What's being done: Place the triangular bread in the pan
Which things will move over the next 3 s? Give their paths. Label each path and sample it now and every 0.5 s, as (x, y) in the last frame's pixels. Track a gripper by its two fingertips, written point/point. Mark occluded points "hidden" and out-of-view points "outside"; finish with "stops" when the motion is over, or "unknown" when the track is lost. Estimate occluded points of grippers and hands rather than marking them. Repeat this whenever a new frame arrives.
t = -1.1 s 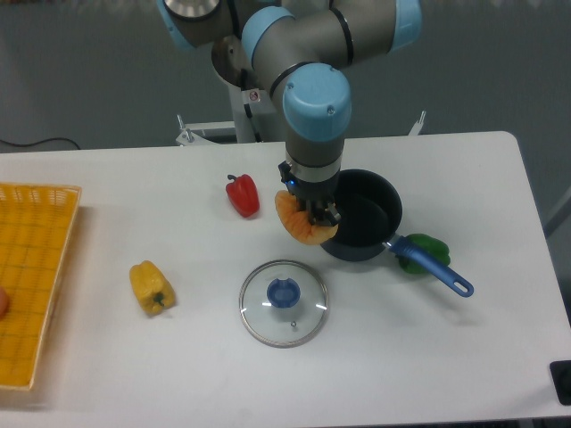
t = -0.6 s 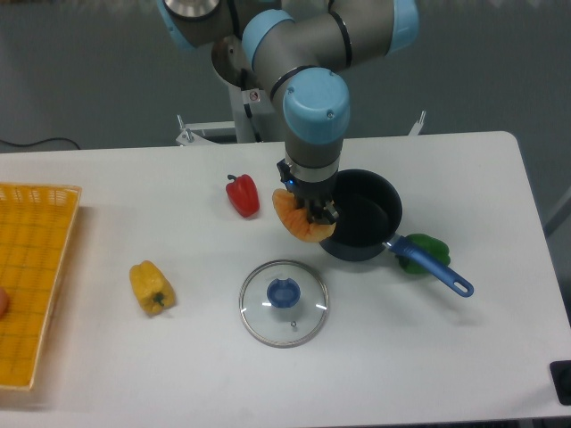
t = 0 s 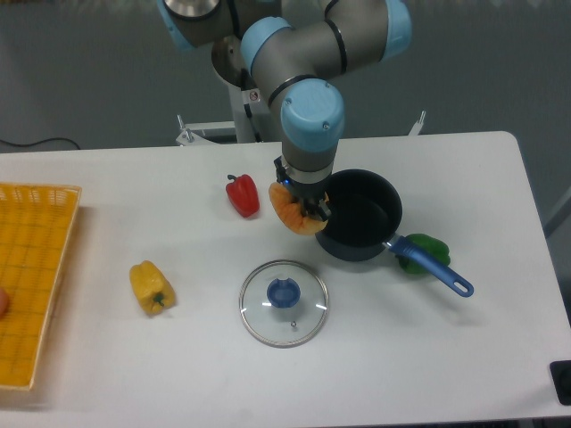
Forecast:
triangular bread: (295, 210) (314, 202) (338, 199) (351, 203) (351, 208) (344, 213) (352, 223)
gripper: (308, 213)/(299, 202) (323, 205)/(314, 194) (353, 196)/(345, 184) (361, 206)/(351, 192) (362, 210)/(350, 192) stops

